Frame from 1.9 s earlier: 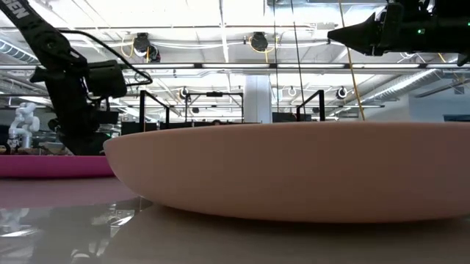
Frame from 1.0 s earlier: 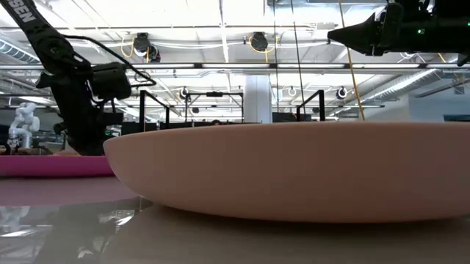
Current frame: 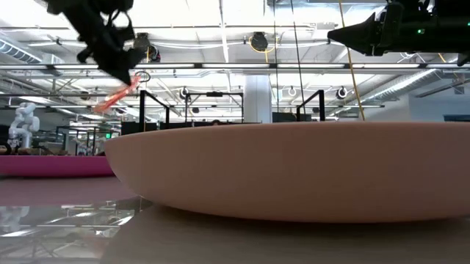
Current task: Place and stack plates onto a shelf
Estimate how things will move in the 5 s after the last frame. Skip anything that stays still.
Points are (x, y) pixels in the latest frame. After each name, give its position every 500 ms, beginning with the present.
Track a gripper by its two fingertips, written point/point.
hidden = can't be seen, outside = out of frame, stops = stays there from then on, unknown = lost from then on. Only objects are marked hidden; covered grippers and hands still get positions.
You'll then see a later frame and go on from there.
translucent orange plate: (117, 95) (177, 56) (237, 86) (262, 114) (271, 130) hidden hidden hidden hidden hidden hidden
robot's left gripper: (131, 84)/(131, 84) (184, 45)/(184, 45) (246, 77)/(246, 77) (270, 113)/(270, 113) (271, 125)/(272, 126) (270, 130)/(270, 131) (266, 126)/(268, 129) (240, 13)/(243, 11) (196, 30)/(199, 25) (192, 38)/(194, 33) (192, 41)/(194, 37)
robot's right gripper: (328, 35)/(328, 36) (329, 37)/(329, 38) (329, 38)/(329, 38) (329, 38)/(329, 38) (329, 38)/(329, 38) (329, 38)/(329, 39) (329, 38)/(329, 39) (328, 42)/(329, 42) (327, 33)/(327, 34) (331, 40)/(328, 41) (425, 144)/(401, 147)

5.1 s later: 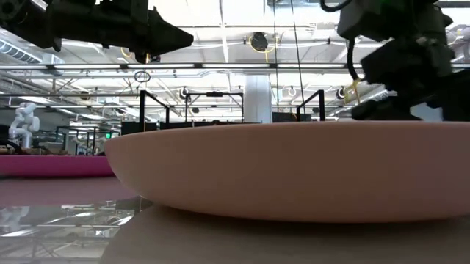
translucent teal plate: hidden hidden hidden (314, 81) (257, 68) (252, 109) (257, 135) hidden hidden hidden hidden
robot's left gripper: (192, 43)/(194, 39) (192, 43)/(194, 39) (192, 45)/(194, 41) (192, 47)/(194, 44) (192, 50)/(194, 46) (191, 54)/(194, 51) (191, 57)/(193, 55) (191, 59)/(193, 56) (191, 59)/(193, 56) (196, 53)/(198, 50) (164, 85)/(160, 79)
robot's right gripper: (449, 150)/(418, 155) outside/(446, 162) outside/(469, 166) (305, 54)/(305, 54) (263, 42)/(263, 42) (264, 102)/(264, 102) (271, 119)/(271, 119) (272, 120)/(273, 119) (260, 79)/(261, 78) (277, 15)/(276, 17) (313, 18)/(311, 20)

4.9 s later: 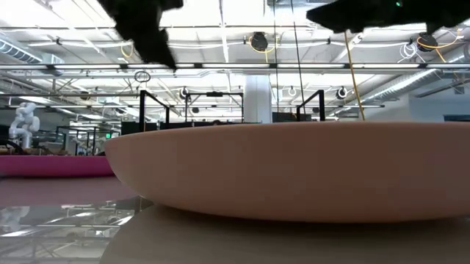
translucent pink plate: hidden hidden hidden hidden hidden (137, 41) (263, 76) (269, 105) hidden hidden hidden
robot's left gripper: (177, 70)/(174, 64) (76, 112)/(63, 100) outside outside outside (195, 60)/(195, 60) (239, 88)/(239, 88) (245, 117)/(245, 117) (243, 122)/(244, 122) (240, 124)/(243, 122) (250, 81)/(252, 77)
robot's right gripper: (308, 16)/(306, 18) (319, 14)/(317, 16) (319, 15)/(317, 17) (319, 16)/(317, 18) (319, 16)/(317, 18) (317, 20)/(316, 22) stops

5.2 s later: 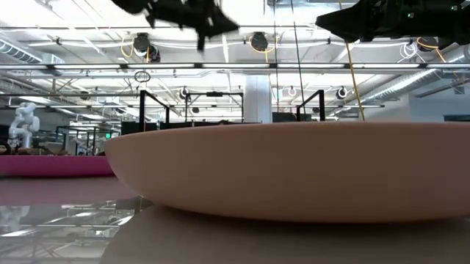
black plate: hidden hidden hidden hidden hidden hidden hidden (376, 129) (322, 89) (241, 45) (198, 90)
robot's left gripper: (239, 30)/(241, 27) outside (189, 15)/(190, 11) (178, 43)/(180, 39) (184, 60)/(186, 57) (184, 61)/(186, 57) (184, 62)/(186, 59) (184, 62)/(185, 59) (184, 63)/(185, 60) (184, 58)/(186, 55) (158, 56)/(160, 54)
robot's right gripper: (317, 21)/(316, 23) (317, 22)/(316, 24) (318, 22)/(316, 24) (314, 35)/(312, 37) (348, 95)/(343, 95) (397, 138)/(392, 138) (411, 168)/(407, 167) (397, 153)/(396, 153) (335, 48)/(335, 48) (248, 38)/(248, 38) (206, 84)/(206, 84)

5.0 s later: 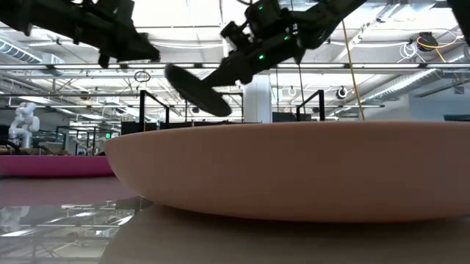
black plate: (198, 90) (189, 128) (189, 135) hidden hidden hidden hidden hidden hidden hidden hidden
opaque magenta plate: (62, 166) (62, 166) (62, 166) (62, 166) (62, 166) (62, 166) (62, 166) (62, 166) (62, 166) (66, 164) (109, 137)
robot's left gripper: (158, 56)/(160, 54) (152, 62)/(154, 59) (151, 62)/(154, 60) (151, 62)/(154, 60) (153, 64)/(155, 62) (164, 73)/(166, 70) (146, 109)/(148, 108) (122, 146)/(124, 145) (120, 147)/(125, 144) (103, 178)/(111, 181) (113, 158)/(113, 158)
robot's right gripper: (206, 84)/(206, 84) (203, 123)/(203, 123) (208, 128)/(208, 128) (209, 130)/(209, 129) (209, 90)/(209, 90) (265, 47)/(264, 47) (304, 26)/(304, 27) stops

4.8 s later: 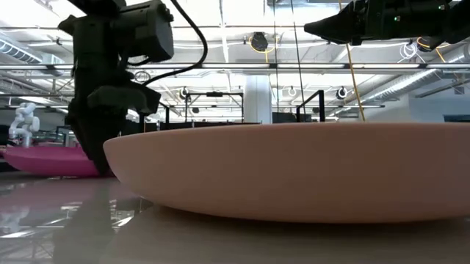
opaque magenta plate: (71, 161) (164, 101) (200, 92) (215, 110) (215, 127) hidden hidden hidden hidden hidden hidden
robot's left gripper: (99, 179)/(102, 179) (176, 76)/(176, 75) (217, 61)/(217, 61) (215, 112)/(216, 112) (217, 129)/(217, 129) (214, 126)/(216, 129) (221, 69)/(226, 68) (213, 54)/(218, 49) (209, 65)/(214, 60) (195, 75)/(200, 71) (197, 65)/(199, 58)
robot's right gripper: (306, 29)/(305, 30) (306, 29)/(305, 30) (306, 29)/(305, 30) (306, 30)/(305, 31) (306, 31)/(305, 32) (306, 31)/(305, 32) (306, 36)/(305, 36) (307, 43)/(306, 43) (291, 78)/(288, 77) (329, 130)/(313, 124) (335, 160)/(314, 148)

